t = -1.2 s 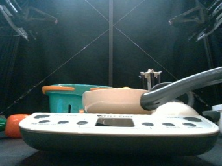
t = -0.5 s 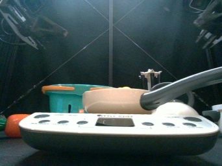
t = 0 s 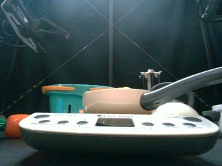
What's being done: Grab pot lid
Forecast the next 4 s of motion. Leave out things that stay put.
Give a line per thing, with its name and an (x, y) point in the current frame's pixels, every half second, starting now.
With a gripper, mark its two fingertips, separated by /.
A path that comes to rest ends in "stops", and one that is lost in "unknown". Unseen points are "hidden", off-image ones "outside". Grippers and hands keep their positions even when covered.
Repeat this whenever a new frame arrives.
left gripper: (68, 36)/(37, 52) (66, 38)/(35, 54) (65, 39)/(35, 54) (63, 43)/(32, 57) (61, 42)/(30, 57) (60, 43)/(29, 58) (59, 44)/(28, 59) stops

